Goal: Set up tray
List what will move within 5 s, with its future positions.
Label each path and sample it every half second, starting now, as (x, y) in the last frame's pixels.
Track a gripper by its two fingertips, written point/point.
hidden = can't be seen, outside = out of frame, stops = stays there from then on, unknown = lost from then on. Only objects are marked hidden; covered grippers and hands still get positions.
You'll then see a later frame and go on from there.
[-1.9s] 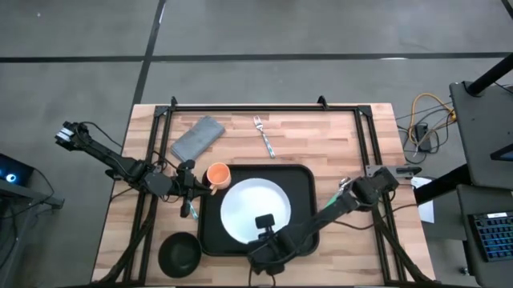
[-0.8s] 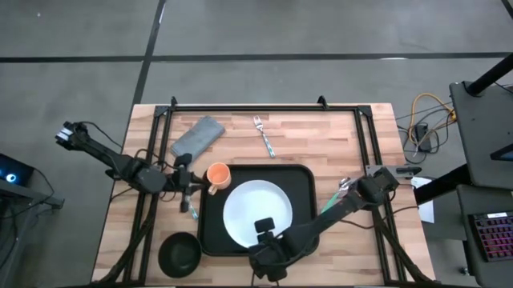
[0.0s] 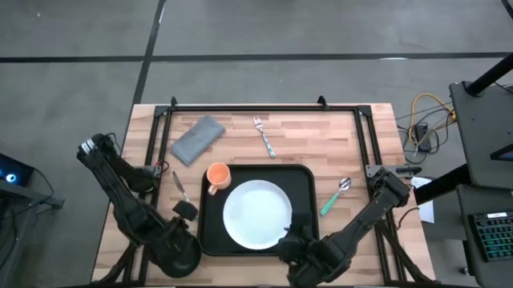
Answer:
black bowl: (180, 254) (180, 254) (180, 255) (201, 237) (223, 219) (244, 205) (258, 206) (259, 205) stops
robot's left gripper: (188, 236)/(186, 238) (192, 231)/(186, 238) (197, 231)/(193, 239) (198, 238)/(198, 239) (217, 222)/(217, 222) (246, 180)/(246, 180) (258, 186)/(258, 186) (258, 185)/(258, 185) (260, 186)/(261, 188) (252, 171)/(253, 175) (211, 149)/(212, 152)
robot's right gripper: (284, 241)/(285, 229) (284, 240)/(285, 229) (283, 241)/(284, 229) (283, 242)/(284, 230) (282, 242)/(283, 230) (294, 222)/(297, 211) (303, 212)/(308, 201) (306, 213)/(311, 203) (306, 213)/(310, 203) (304, 214)/(309, 204) (295, 208)/(301, 198)

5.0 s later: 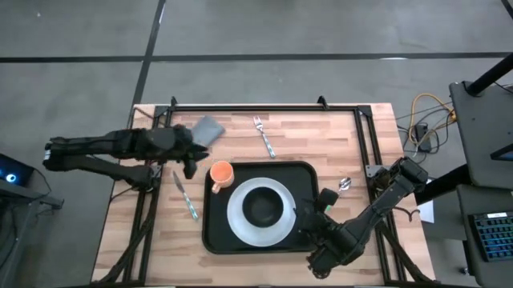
gray folded napkin: (197, 140) (197, 140) (197, 140) (197, 140) (197, 140) (197, 140) (197, 140) (197, 140) (200, 142) (203, 146) (208, 149)
robot's left gripper: (209, 148)/(210, 152) (198, 150)/(200, 154) (189, 156)/(192, 158) (188, 161)/(191, 164) (184, 162)/(189, 169) (182, 161)/(187, 168) (187, 160)/(191, 167) (186, 157)/(191, 164) (188, 162)/(188, 162) (196, 161)/(196, 161) (190, 141)/(190, 141)
robot's right gripper: (294, 208)/(300, 198) (289, 209)/(294, 198) (289, 207)/(293, 197) (289, 207)/(294, 196) (290, 208)/(294, 197) (290, 208)/(294, 197) (289, 208)/(293, 198) (287, 211)/(291, 200) (283, 214)/(287, 203) stops

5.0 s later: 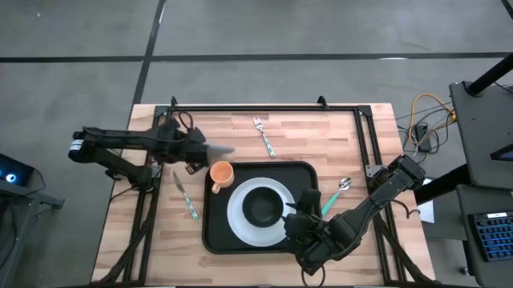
gray folded napkin: (207, 150) (226, 147) (235, 150) (237, 155) (235, 188) (232, 222) (230, 227) stops
robot's left gripper: (191, 143)/(191, 143) (210, 126)/(210, 126) (226, 127)/(226, 127) (226, 139)/(226, 139) (226, 167)/(226, 167) (222, 210)/(222, 210) (222, 219)/(222, 219) stops
robot's right gripper: (282, 215)/(286, 204) (282, 214)/(285, 202) (290, 202)/(295, 192) (283, 193)/(290, 176) (277, 202)/(278, 182) (260, 213)/(252, 193) (247, 207)/(235, 188) (237, 213)/(223, 196) (231, 225)/(217, 210) (233, 230)/(219, 217) (233, 228)/(226, 223)

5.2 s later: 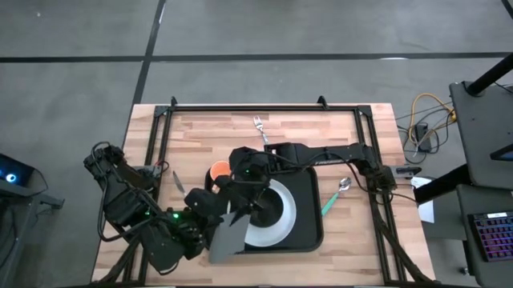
gray folded napkin: (229, 232) (254, 223) (286, 242) (301, 239) (317, 232) (313, 231) (318, 236) (329, 246) (331, 244) (321, 239) (318, 245)
robot's left gripper: (223, 220)/(223, 220) (215, 201)/(214, 205) (201, 182)/(200, 190) stops
robot's right gripper: (230, 226)/(229, 225) (249, 222)/(249, 222) (281, 242)/(281, 242) (298, 240)/(298, 240) (314, 230)/(314, 229) (311, 224)/(311, 224) (302, 201)/(302, 201) (317, 217)/(317, 217) (335, 241)/(335, 241) (327, 253)/(327, 253) (308, 230)/(308, 229)

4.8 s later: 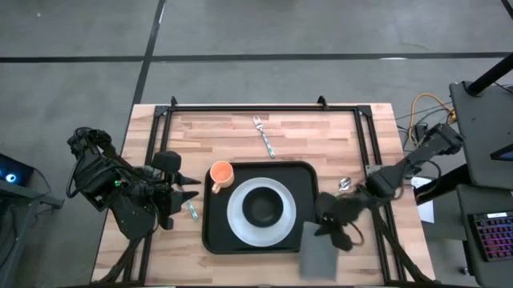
gray folded napkin: (319, 251) (316, 235) (314, 218) (311, 209) (309, 205) (308, 203) (308, 203) (307, 203) stops
robot's right gripper: (316, 236)/(316, 236) (307, 220)/(307, 220) (305, 198)/(305, 198) (306, 187)/(306, 187) (299, 183)/(299, 182) (298, 178)/(298, 172) (301, 200)/(302, 196) (297, 207)/(297, 207) (298, 211)/(298, 211) stops

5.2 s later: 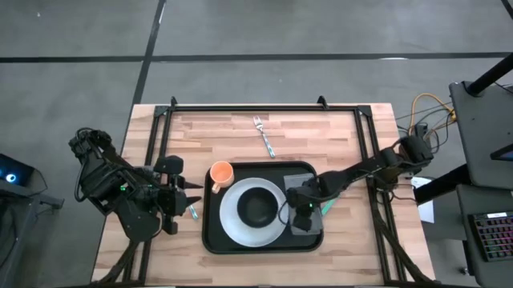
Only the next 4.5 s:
robot's left gripper: (204, 187)/(203, 196) (204, 187)/(203, 196) (204, 187)/(203, 195) (204, 187)/(203, 196) (204, 187)/(203, 196) (203, 170)/(205, 178) (202, 167)/(205, 175) (201, 165)/(204, 172) (192, 155)/(195, 163) (190, 156)/(194, 163)
robot's right gripper: (297, 215)/(297, 215) (297, 225)/(297, 225) (295, 226)/(295, 226) (293, 228)/(293, 228) (294, 224)/(294, 224) (275, 152)/(275, 152) (273, 119)/(273, 119) (257, 126)/(261, 124) (255, 126)/(263, 123) (257, 130)/(265, 127)

